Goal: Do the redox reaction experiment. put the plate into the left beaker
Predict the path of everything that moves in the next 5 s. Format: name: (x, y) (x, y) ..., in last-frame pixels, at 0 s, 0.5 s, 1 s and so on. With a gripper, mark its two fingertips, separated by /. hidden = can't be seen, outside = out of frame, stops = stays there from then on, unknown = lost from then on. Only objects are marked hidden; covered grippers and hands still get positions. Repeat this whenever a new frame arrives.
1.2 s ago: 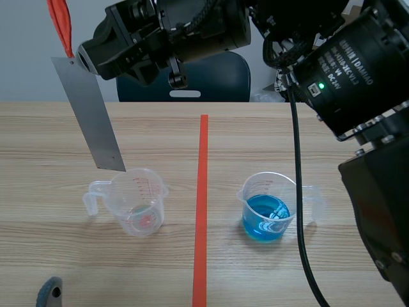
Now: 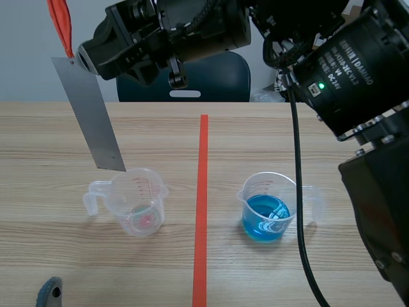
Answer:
metal plate with red ribbon: (87, 107) (86, 115) (92, 127) (110, 146) (128, 165) (133, 176) (136, 177) (144, 179) stops
robot's right gripper: (88, 56)/(88, 56) (85, 73)/(85, 73) (96, 69)/(97, 69) (119, 102)/(119, 102) (133, 136)/(134, 135) (137, 149)/(137, 149) (139, 150)/(140, 149) (130, 177)/(165, 141) stops

